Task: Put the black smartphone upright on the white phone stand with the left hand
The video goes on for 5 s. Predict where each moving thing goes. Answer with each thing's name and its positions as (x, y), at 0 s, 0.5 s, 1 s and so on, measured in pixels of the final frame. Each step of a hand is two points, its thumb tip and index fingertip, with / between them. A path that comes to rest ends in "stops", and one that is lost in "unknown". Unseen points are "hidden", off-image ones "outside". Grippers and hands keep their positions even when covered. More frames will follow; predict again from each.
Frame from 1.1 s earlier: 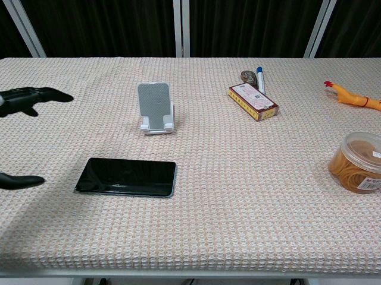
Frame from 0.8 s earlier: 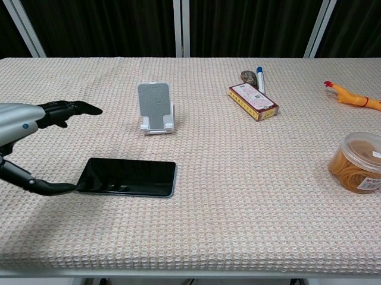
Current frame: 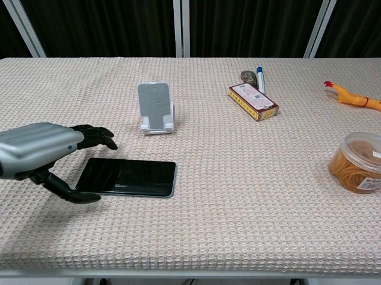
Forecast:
black smartphone: (126, 177) (126, 177) (126, 177) (126, 177) (123, 170) (115, 148) (92, 54) (117, 60) (145, 64) (151, 66) (151, 76)
left robot hand: (100, 198)/(116, 148) (116, 192)/(123, 154) (113, 198)/(120, 159) (105, 194)/(120, 156) (99, 183)/(123, 147) (93, 159)/(118, 121) (57, 55)/(97, 18) (94, 49)/(137, 43) (126, 53)/(170, 52) (132, 56)/(175, 53) (133, 64)/(175, 63)

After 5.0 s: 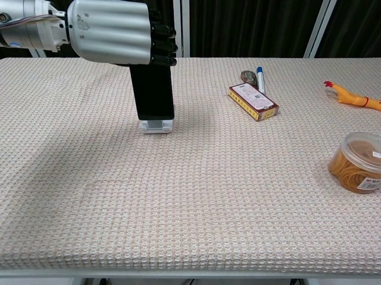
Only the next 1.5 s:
black smartphone: (151, 76) (153, 86) stops
left robot hand: (133, 64)/(175, 63) (136, 74)/(177, 74) (136, 74)/(179, 74) (133, 70)/(187, 71)

